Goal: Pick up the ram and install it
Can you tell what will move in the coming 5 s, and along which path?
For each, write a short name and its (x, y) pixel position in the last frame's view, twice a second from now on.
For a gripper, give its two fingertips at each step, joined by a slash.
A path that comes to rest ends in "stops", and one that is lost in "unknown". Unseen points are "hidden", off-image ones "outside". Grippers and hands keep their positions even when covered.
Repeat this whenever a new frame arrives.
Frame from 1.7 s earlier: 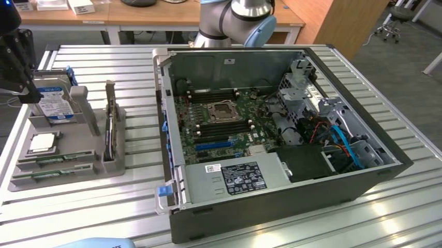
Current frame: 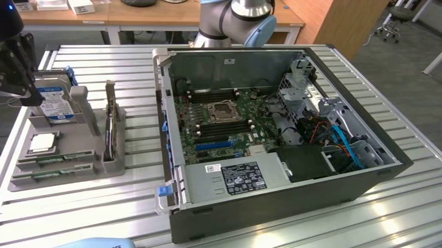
gripper: (35, 103)/(35, 103) (36, 104)/(36, 104) (38, 107)/(38, 107) (43, 115)/(43, 115) (43, 115)/(43, 115) (43, 115)/(43, 115) (43, 114)/(42, 117) stops

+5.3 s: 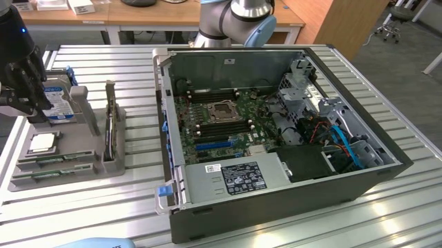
gripper: (45, 109)/(40, 121) (47, 113)/(43, 125) (47, 113)/(43, 125) (47, 113)/(43, 125) (48, 114)/(44, 126) (49, 117)/(45, 128) (51, 119)/(47, 131) stops

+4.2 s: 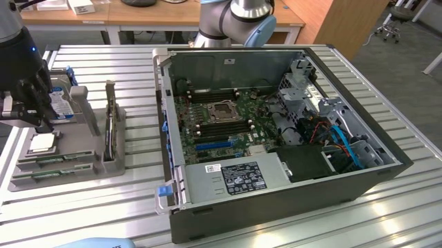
gripper: (51, 119)/(47, 131) (52, 120)/(48, 132) (53, 123)/(49, 134) (53, 123)/(49, 134) (53, 123)/(49, 134) (54, 124)/(50, 136) (55, 126)/(51, 137) (55, 126)/(51, 137) (55, 126)/(51, 137) (54, 127)/(51, 138) (54, 130)/(50, 142)

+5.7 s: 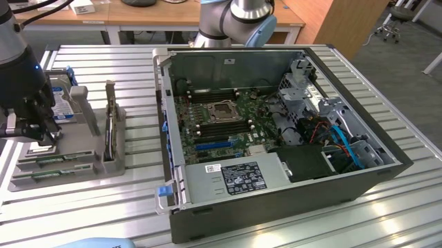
gripper: (53, 132)/(49, 144) (54, 133)/(50, 145) (56, 136)/(52, 148) (57, 139)/(54, 151) (59, 141)/(55, 153) (59, 142)/(56, 154) (59, 144)/(55, 156) (58, 146)/(55, 158) (58, 148)/(54, 160) (59, 149)/(55, 161) (60, 152)/(57, 164)

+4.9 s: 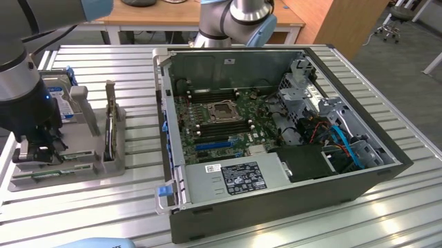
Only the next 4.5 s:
gripper: (60, 151)/(56, 163) (62, 154)/(58, 166) (63, 156)/(59, 167) (63, 156)/(60, 168) (64, 158)/(61, 170) (66, 160)/(62, 172) stops

